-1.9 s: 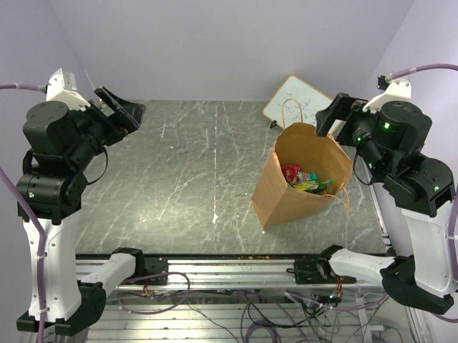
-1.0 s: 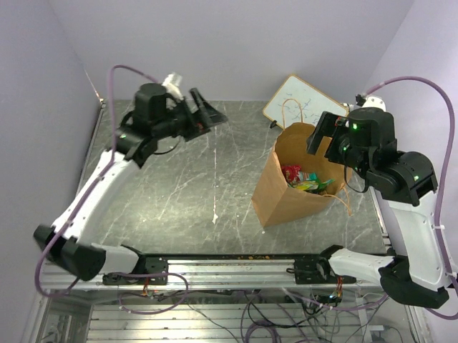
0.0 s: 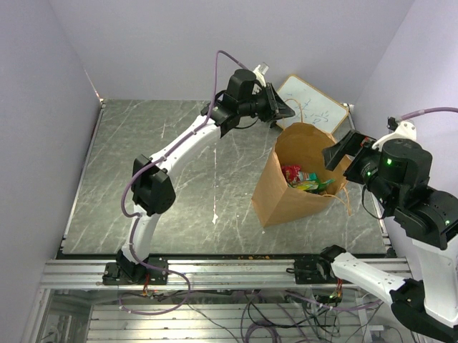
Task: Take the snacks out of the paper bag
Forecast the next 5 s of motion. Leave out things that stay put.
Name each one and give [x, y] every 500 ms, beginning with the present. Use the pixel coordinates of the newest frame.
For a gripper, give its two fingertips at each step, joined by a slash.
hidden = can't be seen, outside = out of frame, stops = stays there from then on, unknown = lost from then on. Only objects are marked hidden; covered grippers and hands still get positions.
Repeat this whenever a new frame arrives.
brown paper bag: [298, 179] [281, 172] [260, 167] [248, 164] [247, 164] [247, 164] [248, 164] [248, 166] [271, 166] [283, 168] [268, 174]
green Chuba cassava chips bag: [309, 186] [290, 174] [264, 167] [250, 164] [249, 164] [250, 164] [250, 164] [251, 165] [277, 162] [284, 163] [266, 174]
blue vinegar chips bag: hidden [293, 182] [276, 176] [262, 172] [260, 171] [260, 171] [261, 172] [262, 173] hidden hidden [269, 169]
robot's left gripper: [294, 117]/[296, 116] [272, 116]/[272, 116] [231, 123]/[231, 123] [218, 130]/[218, 130] [216, 131]/[216, 131] [219, 133]/[219, 133] [221, 133]/[221, 133] [221, 132]/[221, 132] [226, 130]/[226, 130] [250, 155]/[250, 155] [218, 181]/[228, 176]
robot's right gripper: [324, 149]/[353, 159] [315, 153]/[343, 162] [315, 155]/[343, 167] [292, 152]/[314, 170] [291, 141]/[300, 156] [291, 130]/[297, 144] [288, 132]/[291, 140] [288, 128]/[290, 133] [308, 114]/[308, 114] [306, 107]/[307, 107] [276, 142]/[276, 142]

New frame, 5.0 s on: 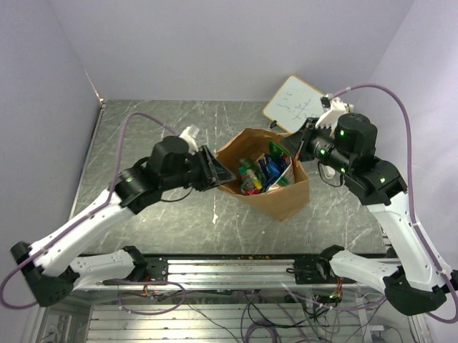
brown paper bag: [268, 174] [261, 182] [258, 186] [259, 186] [260, 186] [260, 186] [260, 186] [267, 182] [285, 182] [292, 186] [287, 185]
green Chuba cassava chips bag: [266, 174] [262, 179] [259, 182] [259, 183] [260, 184] [260, 183] [255, 180] [244, 160] [190, 100] [158, 120] [122, 142]
blue vinegar chips bag: [270, 169] [262, 171] [258, 173] [257, 180] [256, 184] [255, 185] hidden [266, 179] hidden hidden hidden
robot's left gripper: [228, 180]/[235, 176] [194, 176]/[210, 170] [246, 190]/[259, 188] [262, 172]/[275, 165] [263, 167]/[275, 160] [275, 164]/[277, 163] [263, 161]/[263, 161] [250, 144]/[250, 144] [199, 82]/[199, 82] [158, 89]/[158, 89] [126, 126]/[126, 126]
robot's right gripper: [281, 140]/[281, 140] [262, 134]/[262, 134] [263, 133]/[263, 133] [269, 138]/[269, 138] [269, 139]/[270, 139] [275, 139]/[275, 139] [277, 134]/[277, 134] [287, 133]/[288, 133] [313, 131]/[313, 131] [322, 128]/[322, 128] [318, 124]/[318, 124]

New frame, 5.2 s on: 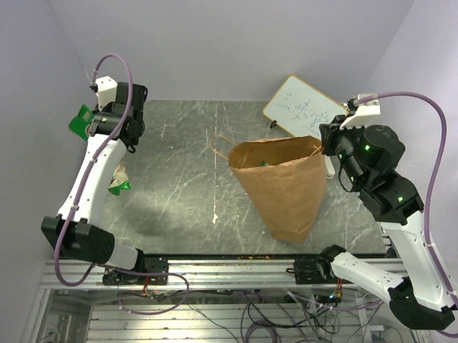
brown paper bag: [282, 184] [285, 184] [285, 184] [285, 184] [294, 181] [312, 174] [293, 183] [283, 194] [282, 196] [288, 193] [290, 193]
green Chuba cassava chips bag: [102, 149] [148, 153] stops
blue vinegar chips bag: hidden hidden hidden hidden hidden [310, 174] [294, 185] hidden hidden [286, 182] [288, 185]
robot's left gripper: [107, 132]/[107, 132] [161, 145]/[174, 143] [178, 151]/[197, 141] [212, 152]/[226, 141] [244, 149]/[244, 149] [275, 175]/[275, 175] [249, 202]/[250, 202] [219, 211]/[236, 210] [226, 200]/[240, 199] [236, 200]/[250, 198] [217, 197]/[239, 195]
robot's right gripper: [322, 124]/[322, 124] [323, 125]/[323, 125] [323, 126]/[323, 126] [321, 129]/[321, 129] [329, 126]/[330, 126] [333, 111]/[333, 111] [278, 152]/[278, 152] [267, 164]/[267, 164] [271, 168]/[271, 168] [306, 149]/[306, 149] [318, 146]/[318, 146]

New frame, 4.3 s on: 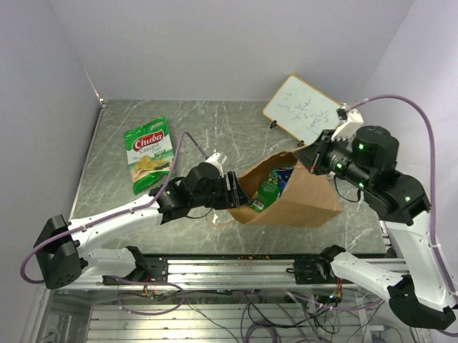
brown paper bag: [288, 193] [289, 193] [291, 193] [291, 187] [281, 182] [266, 179] [264, 175] [267, 169] [270, 168] [276, 172] [276, 172]
blue vinegar chips bag: [285, 182] [287, 184] [289, 186] [290, 185] [282, 182] [268, 178] [269, 179] [276, 182] [273, 179] [279, 182] [271, 177]
robot's left gripper: [236, 202]/[250, 201] [227, 193]/[247, 192] [220, 210]/[238, 210] [237, 207]/[237, 207] [253, 189]/[253, 189] [235, 216]/[235, 216] [236, 196]/[251, 197] [274, 189]/[282, 191] [272, 178]/[278, 178] [268, 179]/[273, 179] [253, 179]/[259, 178]
robot's right gripper: [295, 152]/[295, 152] [316, 147]/[316, 147] [317, 143]/[317, 143] [312, 129]/[312, 129] [299, 98]/[299, 97] [277, 129]/[277, 128] [272, 115]/[272, 115] [275, 101]/[275, 101] [287, 103]/[287, 103] [291, 108]/[291, 108] [277, 115]/[277, 115]

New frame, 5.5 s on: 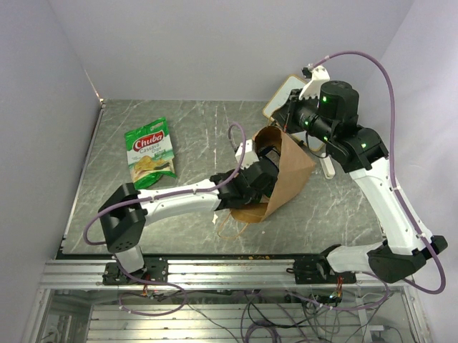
brown paper bag: [275, 174] [277, 171] [282, 168] [283, 171] [283, 176] [278, 181] [274, 187] [273, 187] [276, 182] stops
blue vinegar chips bag: hidden hidden hidden hidden hidden hidden [264, 179] [265, 178] hidden [276, 177] [274, 181]
robot's left gripper: [264, 179]/[271, 177] [270, 166]/[280, 160] [267, 161]/[276, 155] [275, 151]/[275, 151] [282, 158]/[282, 158] [267, 167]/[270, 166] [255, 192]/[264, 191] [252, 190]/[261, 187] [265, 173]/[279, 167] [273, 164]/[273, 164] [273, 155]/[273, 155]
robot's right gripper: [272, 114]/[273, 114] [274, 111]/[274, 111] [279, 112]/[279, 112] [293, 118]/[293, 118] [304, 119]/[304, 119] [291, 117]/[291, 117] [276, 132]/[276, 132] [278, 134]/[278, 134] [280, 135]/[280, 135] [290, 138]/[290, 138] [306, 129]/[306, 129]

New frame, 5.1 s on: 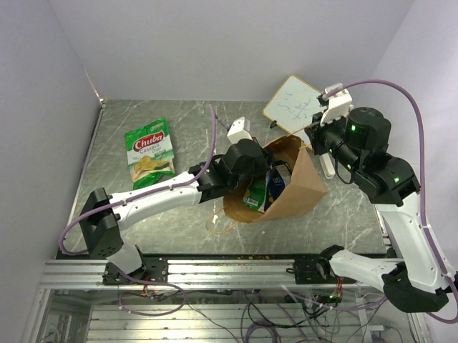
brown paper bag: [278, 183] [278, 187] [278, 190] [278, 189] [278, 188] [278, 186] [277, 186] [276, 186] [276, 188] [273, 191] [272, 191]
blue vinegar chips bag: [273, 183] [264, 187] [240, 210] [238, 209] [240, 206] [243, 199] [234, 159] [206, 132] [179, 136] [165, 145] [159, 150]
robot's left gripper: [273, 158]/[273, 158] [266, 157]/[266, 157] [261, 142]/[261, 142] [240, 176]/[258, 177] [223, 205]/[241, 205] [237, 201]/[237, 201] [240, 146]/[240, 146] [195, 107]/[195, 107] [178, 120]/[178, 120] [160, 110]/[160, 110] [153, 130]/[153, 130]

